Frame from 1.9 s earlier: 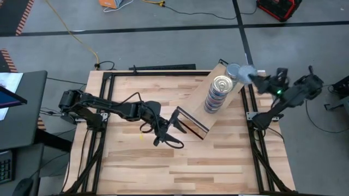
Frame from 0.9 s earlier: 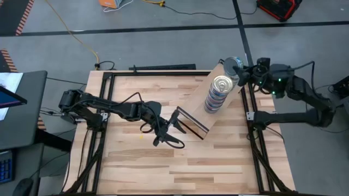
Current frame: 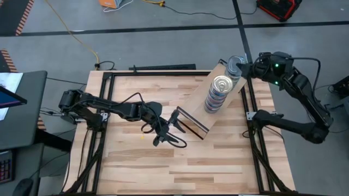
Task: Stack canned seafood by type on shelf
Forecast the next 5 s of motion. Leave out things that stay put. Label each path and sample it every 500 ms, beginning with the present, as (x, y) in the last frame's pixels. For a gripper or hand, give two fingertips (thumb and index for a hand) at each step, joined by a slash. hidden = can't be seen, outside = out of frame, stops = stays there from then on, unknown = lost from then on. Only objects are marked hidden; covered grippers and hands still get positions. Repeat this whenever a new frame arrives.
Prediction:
robot's right gripper: (236, 65)/(239, 65) (234, 67)/(238, 68) (235, 69)/(239, 69) (234, 71)/(238, 72) (236, 69)/(239, 70) (236, 69)/(238, 70) (235, 71)/(238, 72) (236, 71)/(240, 73) (237, 71)/(240, 73) (237, 73)/(241, 75) (232, 79)/(235, 81)

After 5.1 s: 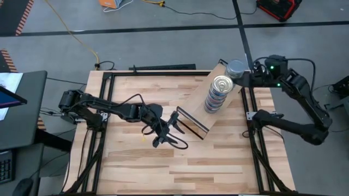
robot's left gripper: (184, 134)/(178, 143) (183, 136)/(177, 144) (180, 131)/(173, 140) (174, 126)/(171, 135) (165, 120)/(162, 130) (162, 116)/(160, 126) (161, 114)/(159, 123) stops
robot's right gripper: (230, 81)/(233, 82) (234, 82)/(237, 82) (242, 92)/(244, 86) (239, 99)/(240, 92) (233, 100)/(234, 93) (227, 98)/(227, 91) (223, 100)/(224, 93) (220, 104)/(221, 98) (219, 111)/(219, 104) (219, 117)/(218, 110) (225, 129)/(221, 120)

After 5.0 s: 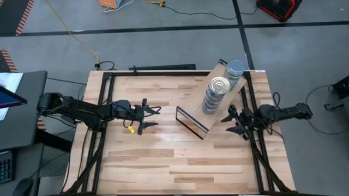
human hand: outside outside outside outside outside outside outside outside (2, 191)/(10, 189) (9, 192)/(21, 182) (10, 193)/(22, 182)
robot's left gripper: (160, 114)/(159, 123) (160, 114)/(159, 123) (154, 110)/(154, 118) (148, 112)/(148, 121) (143, 111)/(143, 119) (141, 115)/(141, 123) stops
robot's right gripper: (225, 129)/(221, 120) (229, 137)/(223, 127) (227, 139)/(221, 130) stops

